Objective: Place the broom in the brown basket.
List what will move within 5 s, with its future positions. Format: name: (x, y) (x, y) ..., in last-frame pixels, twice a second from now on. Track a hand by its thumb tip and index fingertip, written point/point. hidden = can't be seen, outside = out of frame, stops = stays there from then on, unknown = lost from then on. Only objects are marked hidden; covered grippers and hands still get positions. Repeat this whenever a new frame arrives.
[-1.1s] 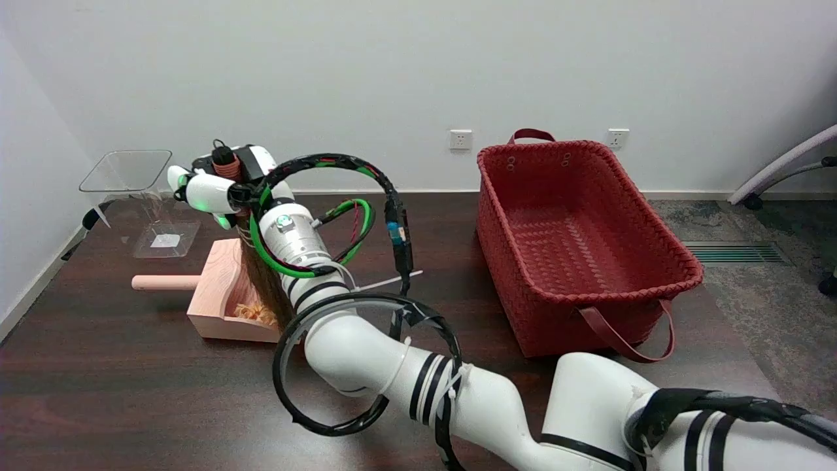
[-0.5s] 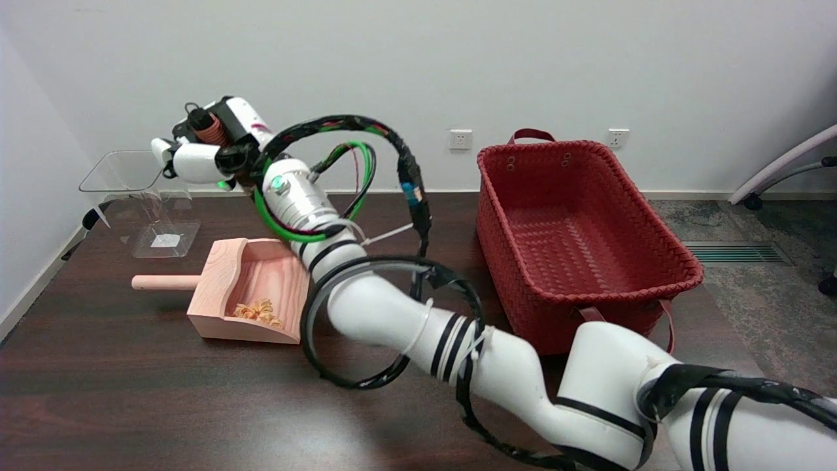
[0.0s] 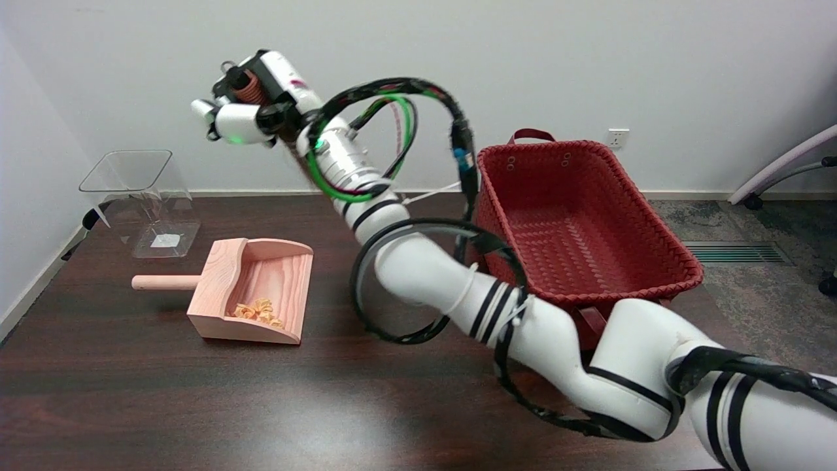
small brown hand broom: (293, 153) (368, 110) (435, 87) (496, 105) (520, 145) (527, 181) (521, 207) (519, 221) stops
white five-fingered robot hand: (196, 105)/(217, 90) (267, 60)/(289, 43) (337, 32)/(358, 16) (398, 44)/(421, 29) (429, 82)/(452, 68) (444, 120)/(466, 107) (445, 152)/(467, 140) (446, 165)/(467, 154) (449, 172)/(465, 143) (459, 151)/(496, 97) (500, 107)/(557, 54)

